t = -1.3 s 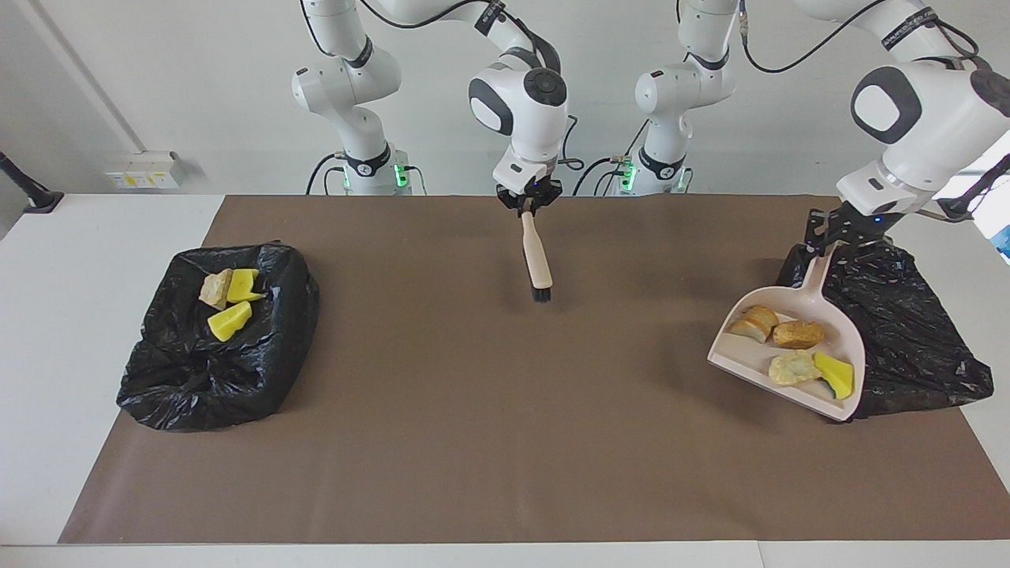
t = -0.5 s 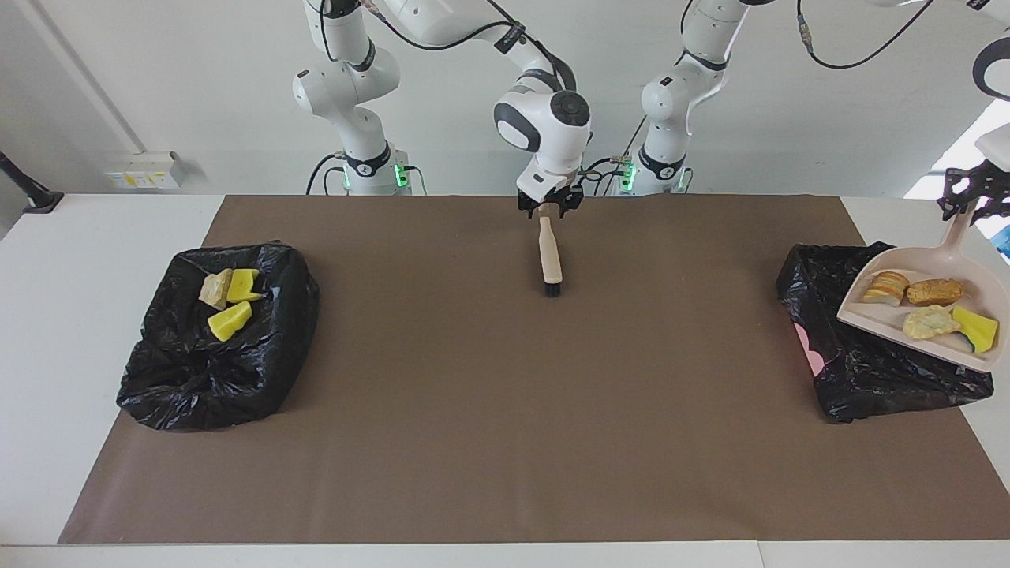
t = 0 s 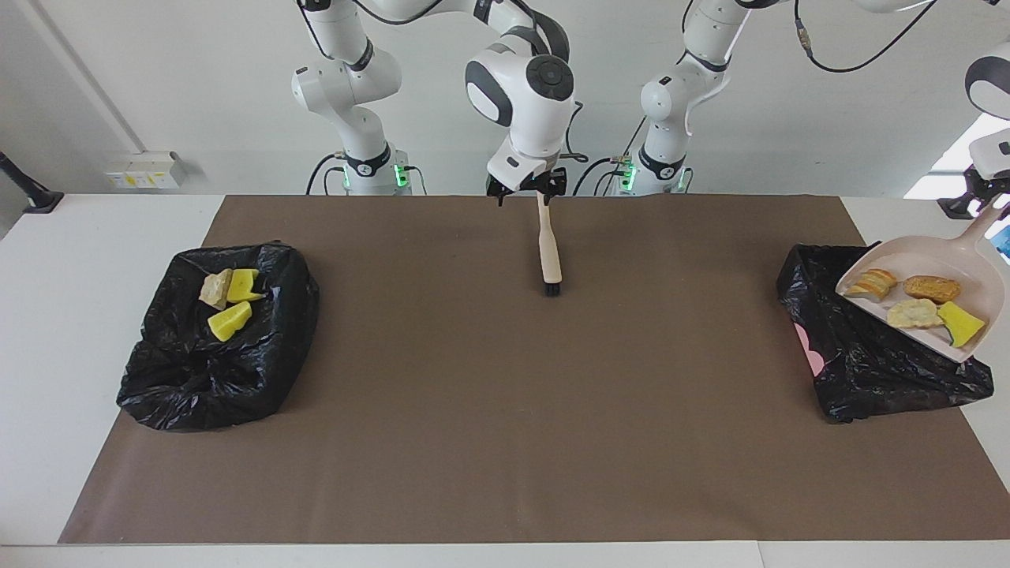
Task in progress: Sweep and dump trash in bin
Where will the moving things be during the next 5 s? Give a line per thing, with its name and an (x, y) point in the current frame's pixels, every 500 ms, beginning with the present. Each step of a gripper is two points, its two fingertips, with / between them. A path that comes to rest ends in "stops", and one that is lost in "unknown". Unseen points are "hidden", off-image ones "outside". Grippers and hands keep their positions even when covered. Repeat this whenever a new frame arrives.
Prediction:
pale pink dustpan: (928, 289) (933, 274) (942, 260) (948, 248) (913, 261) (816, 308) (707, 354) (619, 380) (563, 394) (539, 398) (537, 395)
striped croissant piece: (870, 284) (844, 286) stops
brown bread roll: (931, 289) (871, 298) stops
pale bread piece: (914, 314) (887, 322) stops
yellow sponge wedge: (959, 323) (933, 316) (927, 306) (914, 306) stops
robot's left gripper: (988, 206)/(1008, 213) outside outside outside (990, 184)/outside (863, 220)/(884, 228) (720, 266)/(739, 270) (610, 295)/(627, 297) (561, 316)/(576, 319) (547, 319)/(562, 322) (539, 318)/(554, 320)
robot's right gripper: (498, 203)/(541, 202) (437, 209)/(485, 202) (399, 211)/(449, 204) (379, 212)/(432, 207) (283, 220)/(338, 226) (225, 220)/(279, 230) (186, 199)/(244, 204) (195, 182)/(252, 187) (205, 183)/(262, 187) (202, 182)/(258, 187) (196, 177)/(252, 182)

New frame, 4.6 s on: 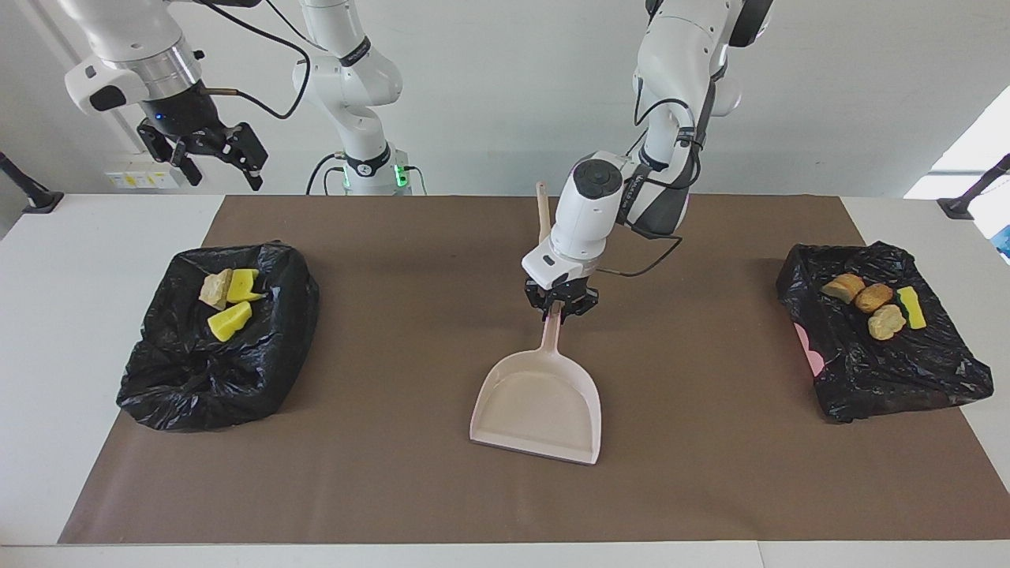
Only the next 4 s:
robot's left gripper: (545, 319)/(560, 321) (539, 318)/(554, 320) (555, 317)/(598, 318) (630, 298)/(676, 295) (699, 261)/(749, 262) (743, 221)/(796, 221) (761, 190)/(815, 190) stops

